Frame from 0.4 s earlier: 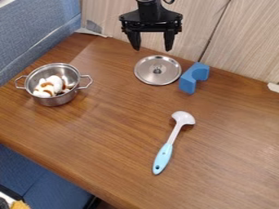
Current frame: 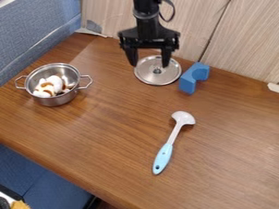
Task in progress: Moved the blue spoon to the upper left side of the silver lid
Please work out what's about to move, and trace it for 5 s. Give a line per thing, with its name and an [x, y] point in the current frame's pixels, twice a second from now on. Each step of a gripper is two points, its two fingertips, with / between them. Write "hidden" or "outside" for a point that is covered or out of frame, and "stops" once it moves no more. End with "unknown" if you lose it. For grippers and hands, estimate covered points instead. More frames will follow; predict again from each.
white spoon with light blue handle: [171, 141] [171, 141] [171, 141] [171, 141] [168, 140] [166, 138] [162, 87] [144, 45] [126, 41] [109, 50] [109, 51]
black robot gripper: [134, 66]/[165, 67] [140, 92]/[171, 96] [146, 119]/[178, 126] [153, 139]/[181, 148] [166, 137]/[175, 141] [163, 135]/[172, 139] [158, 84]/[168, 85] [138, 46]/[147, 44] [119, 41]/[127, 38] [102, 50]/[110, 48] [98, 50]/[113, 46]

